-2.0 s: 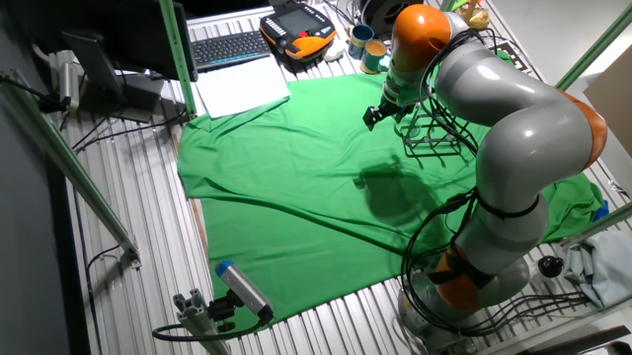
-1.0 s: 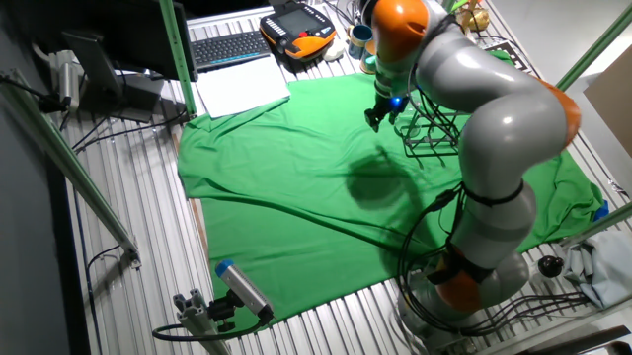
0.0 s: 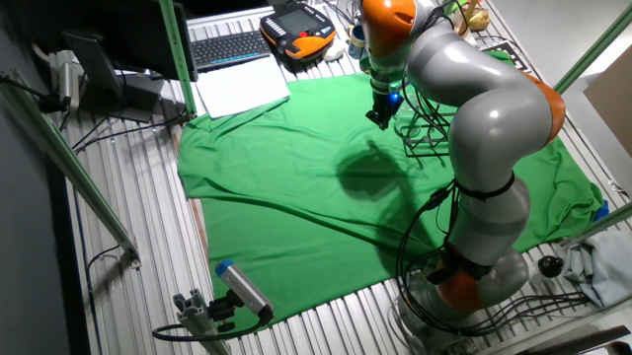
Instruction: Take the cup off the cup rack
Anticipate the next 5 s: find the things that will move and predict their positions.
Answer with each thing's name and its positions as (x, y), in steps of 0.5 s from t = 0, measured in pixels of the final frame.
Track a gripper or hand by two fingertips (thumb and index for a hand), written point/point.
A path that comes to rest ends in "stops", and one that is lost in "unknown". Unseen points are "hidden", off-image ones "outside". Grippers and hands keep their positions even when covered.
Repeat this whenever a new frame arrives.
gripper: (381, 127)/(383, 126) (381, 127)/(383, 126) (381, 127)/(383, 126) (381, 127)/(383, 126) (381, 127)/(383, 126) (381, 127)/(383, 126) (381, 127)/(383, 126) (379, 127)/(385, 125) (384, 113)/(395, 107) (391, 105)/(400, 100) (394, 104)/(396, 103)

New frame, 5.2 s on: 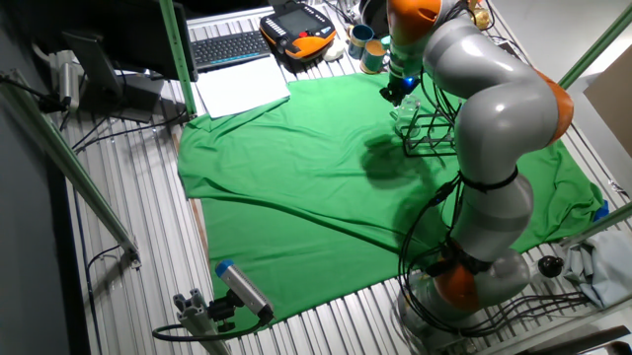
gripper: (394, 104)/(396, 103) (392, 104)/(399, 101) (390, 98)/(402, 91) (390, 94)/(402, 88) (391, 94)/(402, 88) (393, 97)/(404, 90) (394, 104)/(404, 97) (397, 103)/(403, 98) (396, 103)/(404, 97) (395, 103)/(405, 95) (397, 98)/(407, 91)

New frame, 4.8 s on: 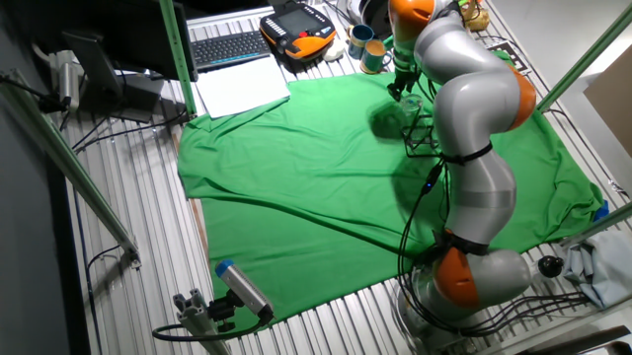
clear glass cup: (411, 114) (412, 115) (415, 115) (418, 116) (414, 110) (411, 106) (416, 103) (414, 106) (403, 118) (390, 131) (385, 140)
gripper: (396, 98)/(406, 91) (399, 101)/(409, 93) (402, 105)/(408, 101) (403, 107)/(408, 104) (401, 101)/(405, 98) (399, 94)/(403, 92) (404, 93)/(408, 91) (404, 90)/(409, 88) (394, 102)/(399, 101) (383, 115)/(388, 115) (377, 124)/(382, 124)

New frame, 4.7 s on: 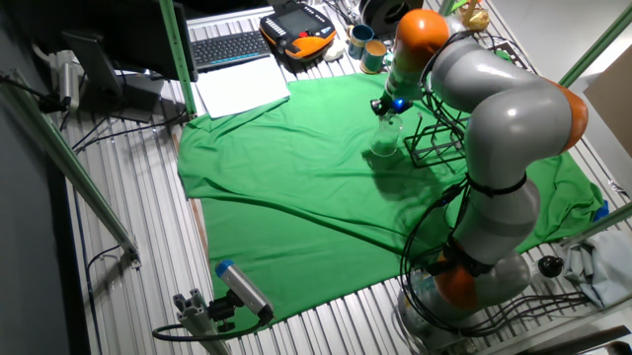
clear glass cup: (386, 135) (384, 143) (382, 151) stops
human hand: outside outside outside outside outside (214, 20)/(211, 32) (246, 28)/(248, 39) (241, 31)/(240, 45) (242, 33)/(237, 47) (250, 22)/(249, 35) (238, 17)/(238, 32)
gripper: (380, 118)/(385, 118) (377, 127)/(382, 127) (376, 133)/(381, 132) (376, 136)/(381, 136) (372, 135)/(386, 134) (375, 127)/(389, 125) (377, 128)/(387, 125) stops

